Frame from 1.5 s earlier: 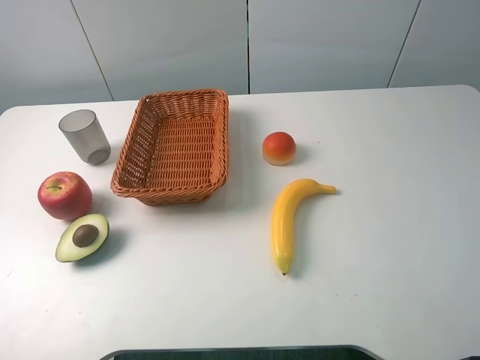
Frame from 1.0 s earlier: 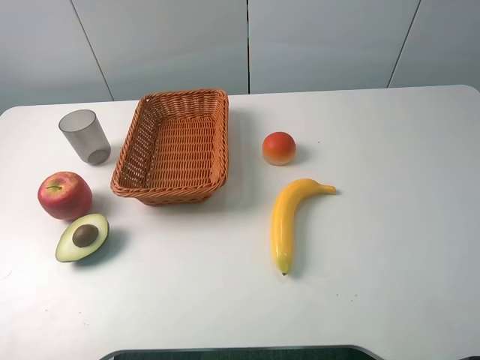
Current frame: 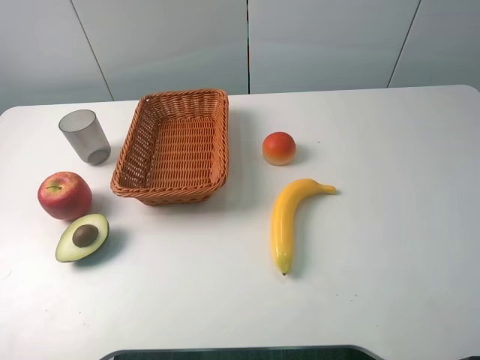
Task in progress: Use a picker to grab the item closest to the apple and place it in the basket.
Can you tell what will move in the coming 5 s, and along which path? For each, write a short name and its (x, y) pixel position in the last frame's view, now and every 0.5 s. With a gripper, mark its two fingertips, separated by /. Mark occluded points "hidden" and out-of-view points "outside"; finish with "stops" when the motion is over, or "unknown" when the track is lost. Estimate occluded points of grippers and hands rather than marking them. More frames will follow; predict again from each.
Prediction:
black robot gripper: outside outside outside (41, 223)/(72, 241) (48, 227)/(78, 248) (54, 231)/(85, 256) (61, 235)/(91, 263) (65, 233)/(94, 261) (69, 230)/(98, 260) (73, 229)/(99, 256) (75, 229)/(100, 254)

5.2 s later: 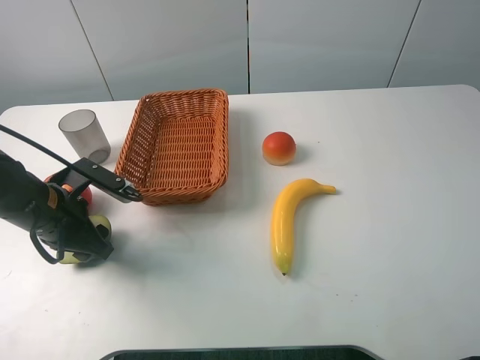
avocado half with pit: (85, 239) (77, 223) (70, 206) (89, 169) (136, 138) (169, 135) (180, 137) (185, 142) (185, 149) (181, 149) (181, 149)
black robot gripper: (75, 229)/(100, 254) (67, 213)/(94, 238) (59, 197)/(89, 221) (75, 164)/(114, 179) (120, 138)/(162, 142) (151, 140)/(190, 141) (157, 148)/(196, 146) (148, 132)/(190, 130) (123, 96)/(172, 97) (59, 90)/(113, 90) (0, 116)/(42, 115)

